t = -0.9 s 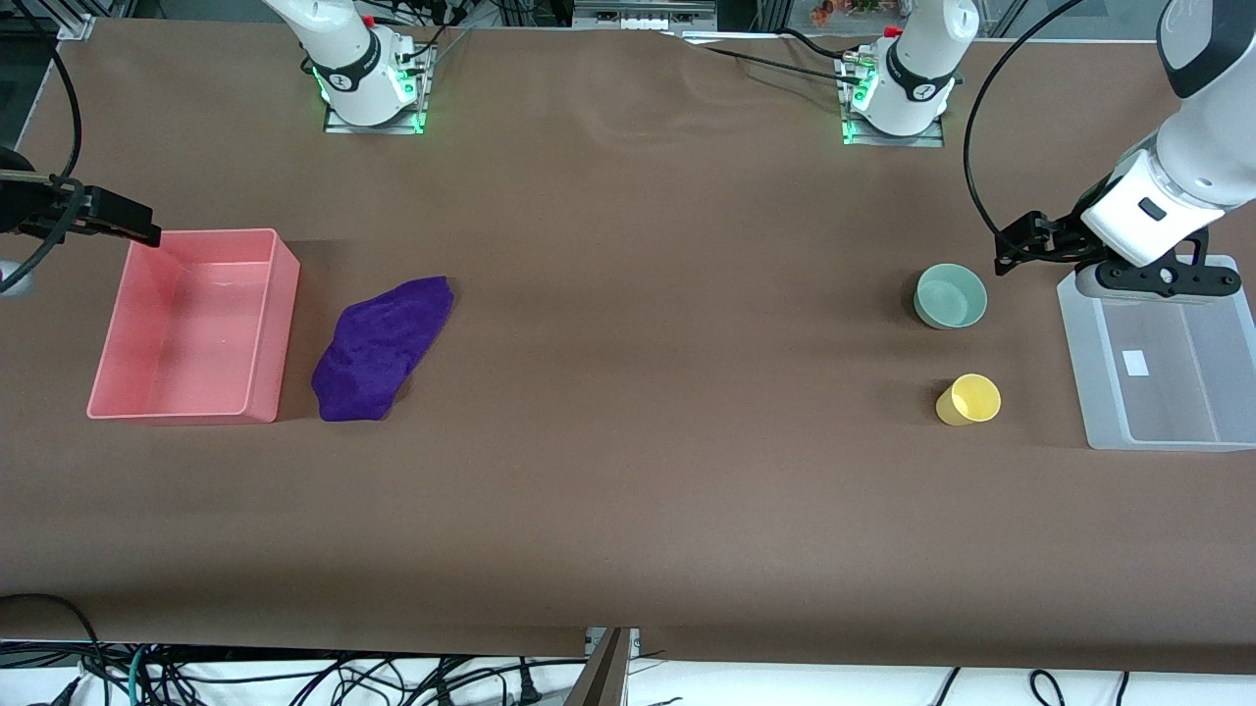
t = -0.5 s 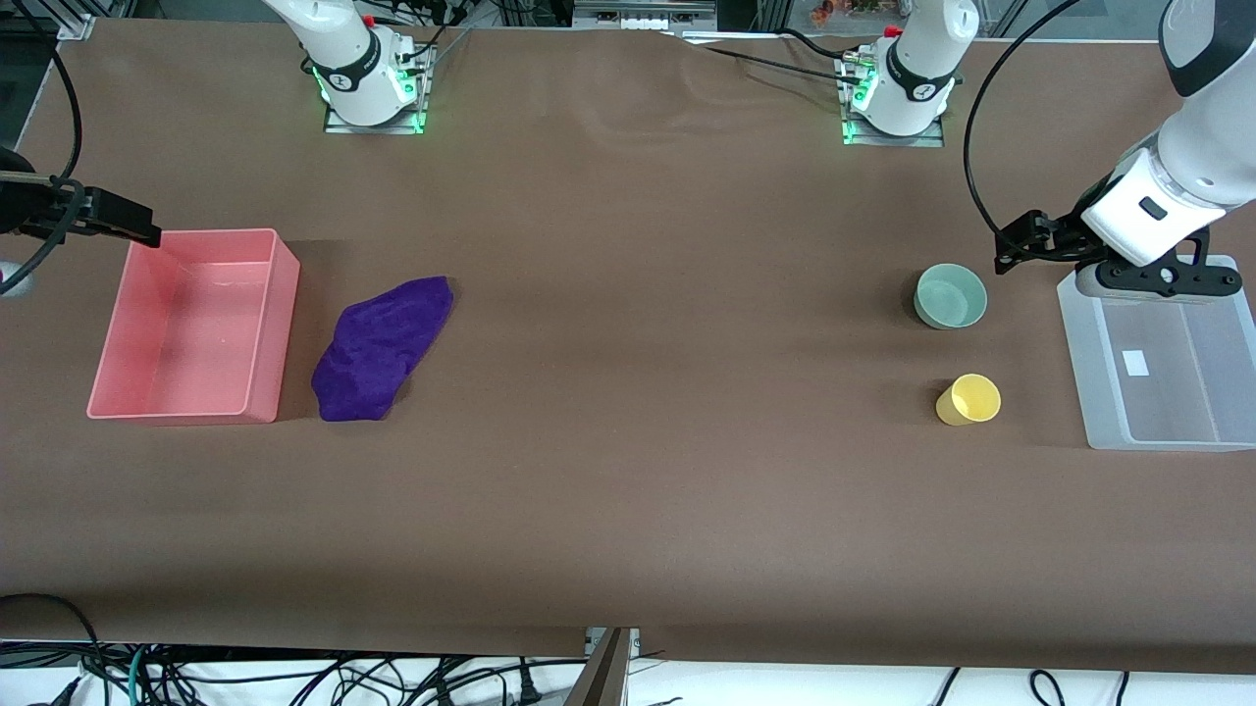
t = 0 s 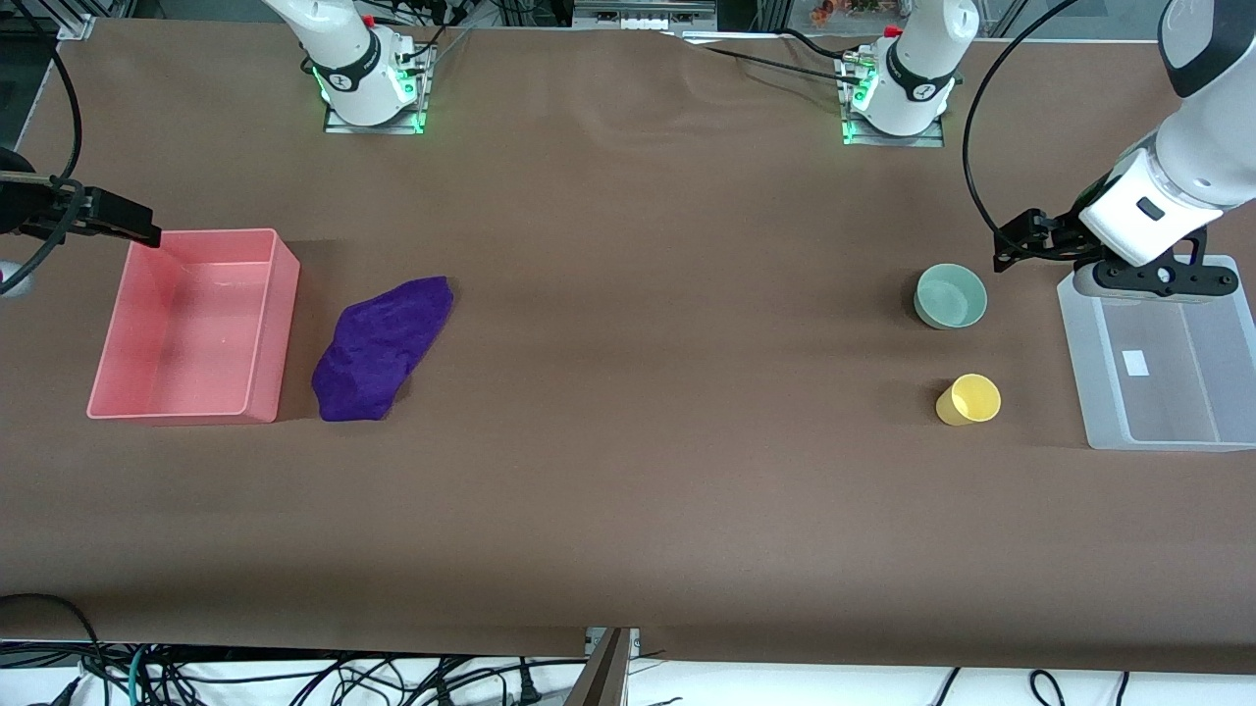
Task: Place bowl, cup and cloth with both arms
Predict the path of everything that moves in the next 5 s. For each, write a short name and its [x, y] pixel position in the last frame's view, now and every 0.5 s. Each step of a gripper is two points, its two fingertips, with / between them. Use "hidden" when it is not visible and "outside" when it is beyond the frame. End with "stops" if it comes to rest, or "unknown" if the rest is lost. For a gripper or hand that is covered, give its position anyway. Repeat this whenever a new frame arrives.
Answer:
purple cloth: [383, 347] [383, 347] [383, 347] [383, 347] [383, 347] [383, 347] [383, 348] [351, 342] [291, 329] [186, 304] [184, 310]
green bowl: [950, 296] [950, 296] [950, 296] [950, 296] [950, 296] [950, 296] [957, 302] [1020, 303] [1133, 301] [1177, 334] [1155, 350]
robot's left gripper: [999, 264]/[1072, 269] [995, 253]/[1068, 258] [1000, 247]/[1071, 254] [985, 278]/[1045, 297] [957, 301]/[1007, 327] [954, 314]/[985, 338] [969, 329]/[972, 331] [1012, 317]/[1016, 320] [1151, 318]/[1156, 321] [1205, 353]/[1209, 355] [1162, 374]/[1176, 383]
robot's right gripper: [66, 235]/[153, 238] [66, 235]/[153, 238] [69, 236]/[156, 239] [119, 284]/[197, 286] [235, 354]/[298, 352] [324, 365]/[375, 362] [346, 359]/[384, 356] [363, 358]/[366, 358] [294, 331]/[298, 331] [144, 291]/[148, 290] [134, 295]/[138, 293]

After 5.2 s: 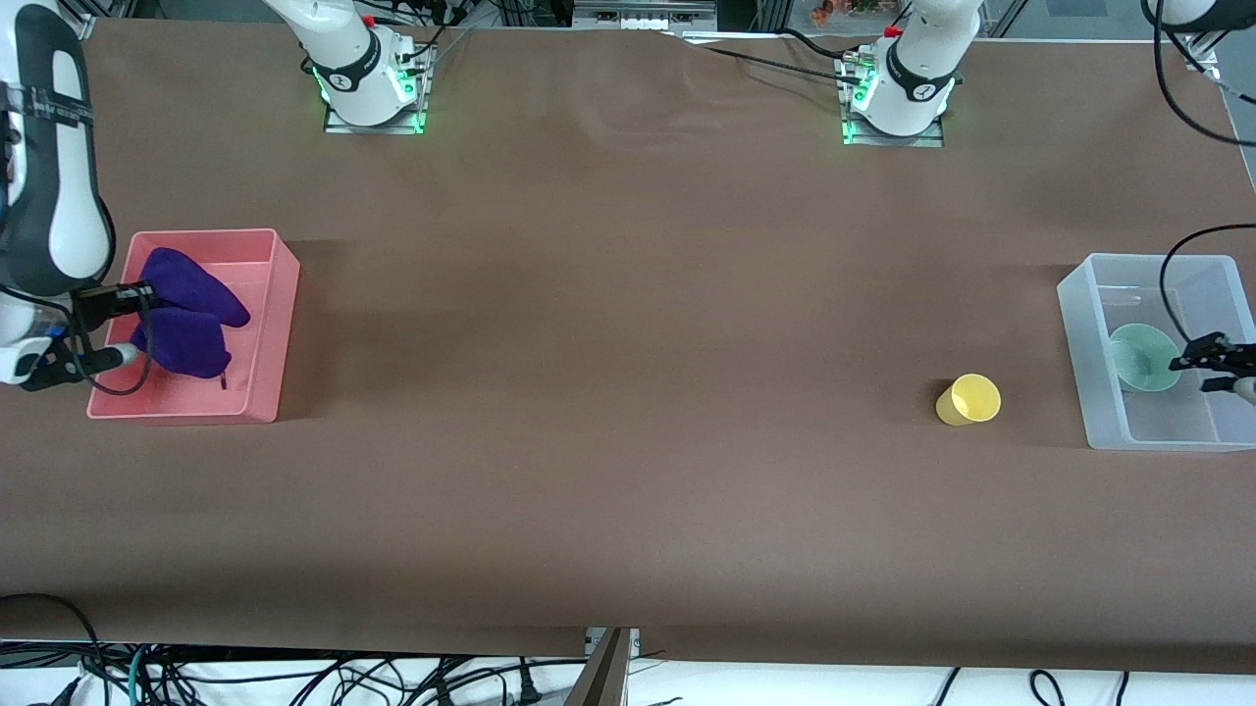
purple cloth: [188, 314] [217, 323] [230, 334] stops
yellow cup: [967, 400] [967, 400] [967, 400] [1016, 387] [1074, 373] [1130, 358] [1180, 341] [1150, 363] [1156, 367] hidden hidden
robot's left gripper: [1174, 364]/[1204, 383] [1125, 350]/[1180, 385] [1003, 396]/[1053, 425] [975, 396]/[999, 409] [1010, 401]/[1012, 402] [1165, 370]/[1167, 372] [1207, 355]/[1209, 357] [1174, 377]/[1179, 381] [1177, 355]/[1220, 386] [1072, 325]/[1133, 348] [1002, 304]/[1075, 310]
robot's right gripper: [155, 304]/[159, 303] [190, 314]/[194, 313] [209, 329]/[219, 326] [128, 320]/[182, 305] [85, 261]/[163, 243] [15, 220]/[107, 204] [23, 210]/[114, 201] [29, 213]/[119, 204] stops

